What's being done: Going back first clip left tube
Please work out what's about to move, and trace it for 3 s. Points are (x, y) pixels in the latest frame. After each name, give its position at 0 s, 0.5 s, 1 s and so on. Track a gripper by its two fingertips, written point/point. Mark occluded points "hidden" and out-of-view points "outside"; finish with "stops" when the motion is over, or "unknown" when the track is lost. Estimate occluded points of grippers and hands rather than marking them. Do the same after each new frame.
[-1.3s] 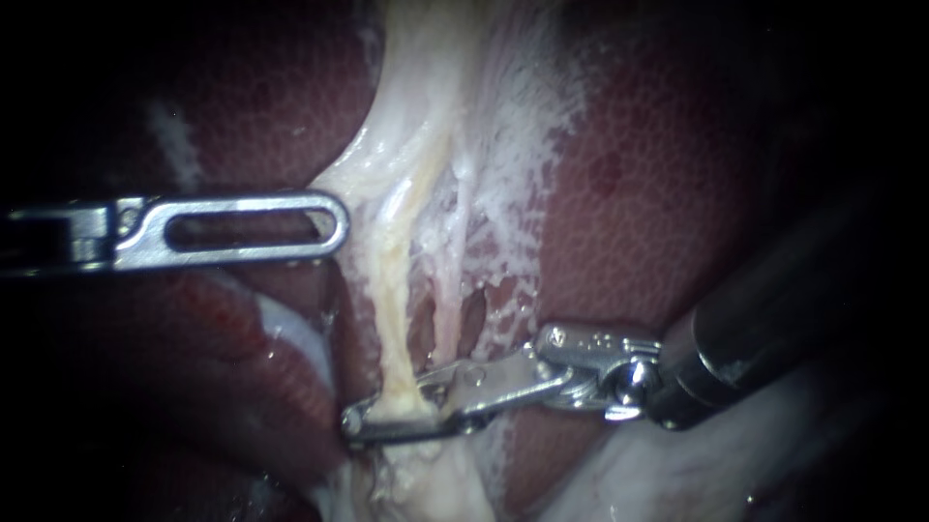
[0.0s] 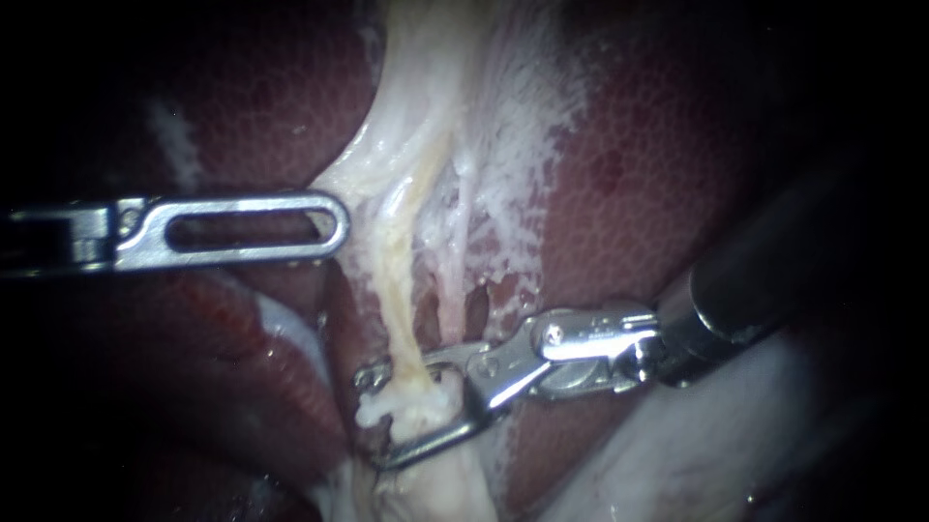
pale gallbladder neck with duct: (406, 151) (406, 151) (406, 151) (408, 151) (409, 151) (417, 154) (426, 157)
left gripper: (348, 223)/(343, 219) (348, 223)/(342, 219) (347, 223)/(341, 219) (348, 223)/(342, 219) (350, 223)/(344, 219) (367, 237)/(361, 232) (389, 251)/(383, 245)
right gripper: (356, 378)/(377, 463) (408, 348)/(429, 437) (469, 314)/(491, 410) (556, 271)/(580, 378) (590, 243)/(612, 354) (592, 237)/(612, 349) (584, 238)/(603, 349)

